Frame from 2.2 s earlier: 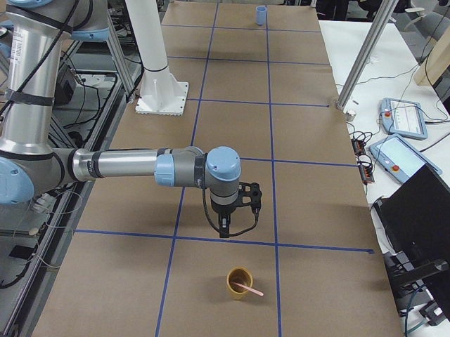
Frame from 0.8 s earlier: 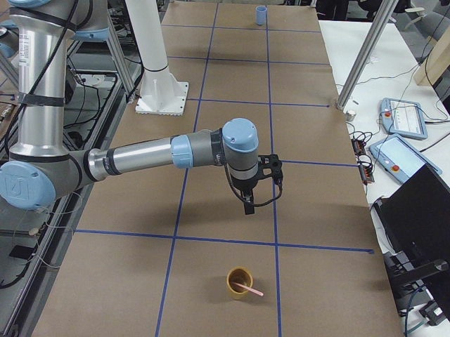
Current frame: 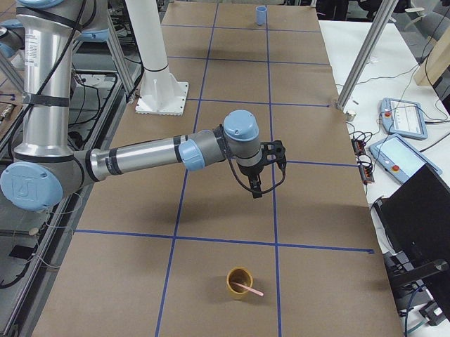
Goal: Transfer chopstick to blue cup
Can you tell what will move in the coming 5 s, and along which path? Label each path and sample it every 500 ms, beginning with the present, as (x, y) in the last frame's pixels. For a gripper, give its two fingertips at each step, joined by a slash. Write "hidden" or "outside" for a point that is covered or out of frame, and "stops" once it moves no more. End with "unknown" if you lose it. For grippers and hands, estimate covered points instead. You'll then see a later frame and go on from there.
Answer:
blue cup: (261, 15) (261, 15) (261, 15) (261, 15) (262, 14) (264, 10) (263, 22) (260, 40) (257, 58) (250, 78) (244, 92)
left gripper: outside outside (262, 4)/(262, 2) (261, 8)/(261, 6) (262, 9)/(262, 7) (264, 4)/(264, 3) (262, 16)/(262, 15) (260, 34)/(260, 32) (257, 51)/(257, 50) (250, 72)/(250, 71) (244, 86)/(244, 84)
right gripper: (257, 197)/(257, 191) (260, 193)/(260, 187) (262, 188)/(262, 182) (263, 188)/(262, 182) (262, 188)/(262, 182) (261, 189)/(261, 183) stops

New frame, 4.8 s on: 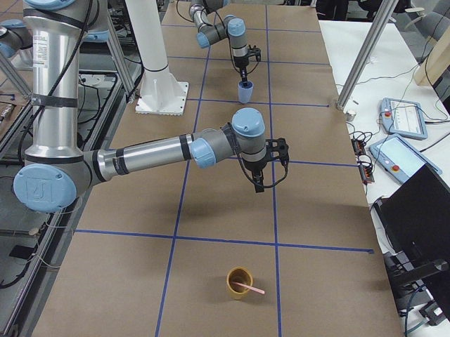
left gripper: (245, 86)/(245, 85) (244, 84)/(244, 82) (243, 82)/(243, 79) (245, 74)/(245, 71) (257, 46)/(256, 43) (268, 18)/(268, 15) outside outside outside outside outside
right gripper: (259, 192)/(259, 185) (259, 192)/(259, 185) (259, 192)/(259, 185) (259, 192)/(259, 186) (259, 195)/(259, 189) (258, 198)/(258, 192) (246, 218)/(246, 212) (245, 244)/(246, 236) (246, 270)/(247, 262) (247, 295)/(248, 285) (246, 307)/(248, 298)

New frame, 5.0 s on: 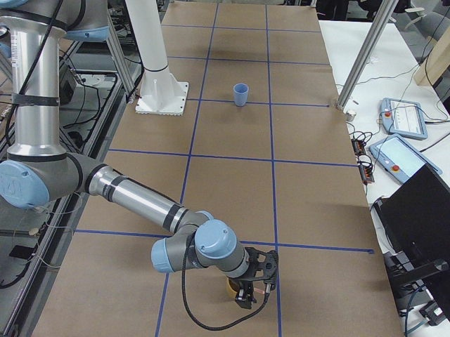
right gripper: (246, 308)/(248, 298) (251, 304)/(253, 294) (255, 300)/(257, 291) (254, 299)/(257, 291) (251, 300)/(255, 291) (252, 298)/(255, 291) (251, 296)/(253, 292) (249, 294)/(251, 290) (248, 296)/(250, 291) (255, 291)/(257, 287) (265, 283)/(267, 280)

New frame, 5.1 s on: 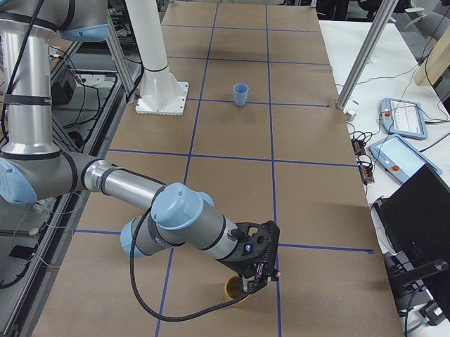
pink chopstick: (256, 283) (276, 240) (296, 197) (299, 157) (287, 119) (275, 91) (264, 84) (253, 78) (247, 77) (246, 80) (247, 84)
right gripper: (268, 282)/(269, 278) (289, 235)/(290, 232) (310, 189)/(310, 186) (314, 146)/(314, 144) (301, 108)/(301, 106) (287, 80)/(288, 77) (274, 73)/(275, 71) (261, 66)/(263, 65) (253, 66)/(255, 64) (251, 69)/(253, 68) (251, 72)/(253, 70)

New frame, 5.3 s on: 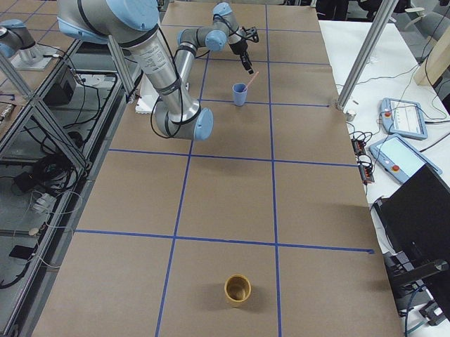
right gripper: (250, 74)/(252, 72) (256, 71)/(259, 69) (270, 87)/(273, 84) (290, 115)/(294, 110) (270, 157)/(273, 151) (248, 199)/(250, 193) (227, 242)/(227, 235) (222, 245)/(222, 238) (218, 244)/(219, 237) stops

